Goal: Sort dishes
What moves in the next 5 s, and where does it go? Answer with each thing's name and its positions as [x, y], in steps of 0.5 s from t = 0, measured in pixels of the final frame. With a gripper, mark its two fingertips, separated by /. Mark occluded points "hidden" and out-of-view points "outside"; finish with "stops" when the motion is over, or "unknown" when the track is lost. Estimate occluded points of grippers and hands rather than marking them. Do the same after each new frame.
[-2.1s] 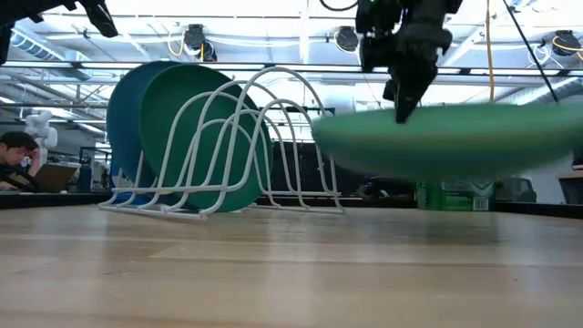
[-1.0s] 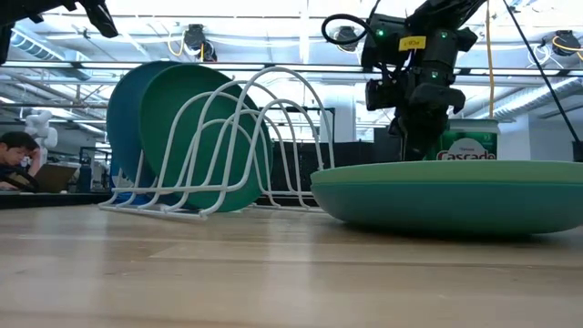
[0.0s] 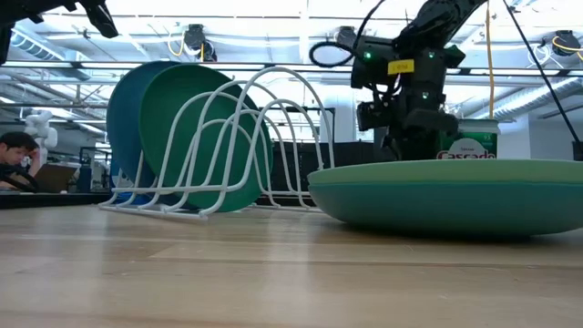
light green plate: [451, 186] [437, 186] [422, 187] [416, 187] [422, 187] [427, 187] [429, 187] [429, 187] [429, 187] [414, 167] [401, 111]
teal plate: [451, 206] [437, 206] [422, 205] [416, 205] [422, 206] [427, 206] [428, 206] [428, 206] [428, 206] [415, 205] [403, 205]
robot's right gripper: [400, 197]/[400, 197] [371, 165]/[370, 165] [366, 157]/[366, 157] [369, 195]/[365, 194] [367, 194]/[365, 193] [374, 180]/[369, 179] [369, 85]/[361, 102] [454, 120]/[435, 142] [456, 180]/[440, 188] [443, 177]/[442, 177] [449, 52]/[449, 52]

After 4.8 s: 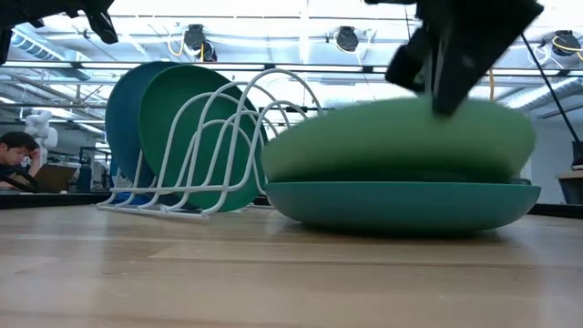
light green plate: [398, 148] [406, 56] [343, 9] [292, 5] [241, 4] [227, 9] [234, 32] [241, 62] [247, 93] [239, 119] [236, 126]
teal plate: [403, 205] [403, 205] [403, 205] [403, 205] [403, 205] [403, 205] [403, 205] [407, 205] [411, 205] [423, 206] [423, 206]
robot's right gripper: [441, 114]/[441, 114] outside outside outside outside outside outside outside [220, 16]/[220, 17] [217, 32]/[222, 37] [211, 30]/[225, 41]

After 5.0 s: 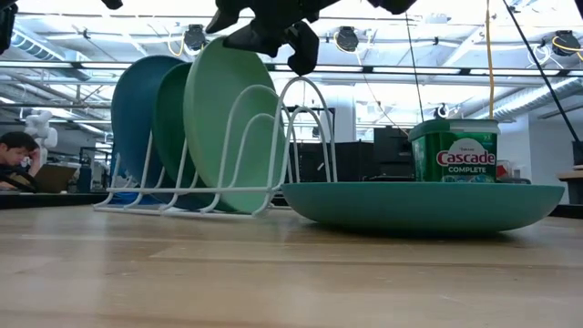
light green plate: [236, 126] [238, 128] [240, 131] [240, 131] [235, 132] [224, 133] [218, 134] [218, 134] [222, 134] [242, 135] [268, 135]
teal plate: [423, 206] [423, 206] [423, 206] [423, 206] [412, 190] [387, 149] [357, 59] [288, 6] [256, 30] [279, 47] [294, 52]
dark green plate: [204, 138] [204, 138] [204, 138] [204, 138] [200, 138] [190, 138] [185, 138] [184, 138] [188, 138] [204, 138] [225, 136]
dark blue plate: [164, 132] [164, 132] [164, 132] [164, 132] [162, 133] [156, 134] [153, 134] [152, 135] [153, 134] [161, 132] [183, 129]
white wire dish rack: [223, 154] [223, 154] [223, 154] [223, 154] [220, 152] [213, 148] [208, 146] [208, 146] [209, 147] [221, 148] [237, 148]
robot's right gripper: [211, 30]/[225, 41] [211, 29]/[230, 41] [242, 5]/[257, 16] [334, 82]/[338, 106] [331, 211]/[341, 216] [351, 163]/[351, 165] outside outside outside outside outside

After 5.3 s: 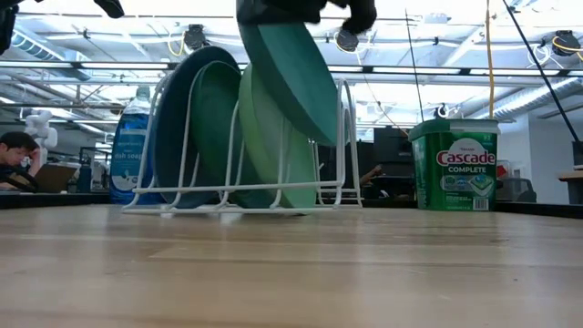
teal plate: [290, 70] [300, 108] [306, 116] [311, 121] [311, 118] [317, 132] stops
robot's right gripper: [245, 15]/[245, 15] [256, 65]/[258, 65] [249, 70]/[270, 75] [248, 46]/[281, 54] [268, 6]/[300, 11] outside outside outside [222, 15]/[241, 23] [225, 29]/[243, 35] [230, 54]/[246, 58]

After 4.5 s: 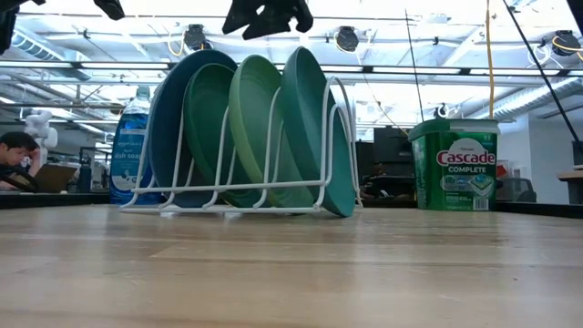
robot's left gripper: outside outside outside outside outside outside [156, 10]/[155, 7] [149, 31]/[149, 31] [143, 53]/[143, 53] [133, 60]/[133, 60] [128, 65]/[128, 65]
robot's right gripper: [225, 29]/[243, 35] [230, 54]/[246, 58] [219, 48]/[237, 53] [206, 34]/[224, 39] outside outside outside [377, 5]/[377, 6] [404, 35]/[404, 35] [420, 64]/[420, 64] [421, 65]/[421, 65]

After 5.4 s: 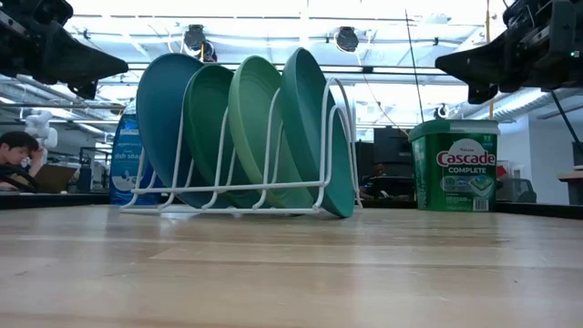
robot's right gripper: [434, 62]/[434, 62] [450, 71]/[450, 71] [458, 73]/[458, 73] stops

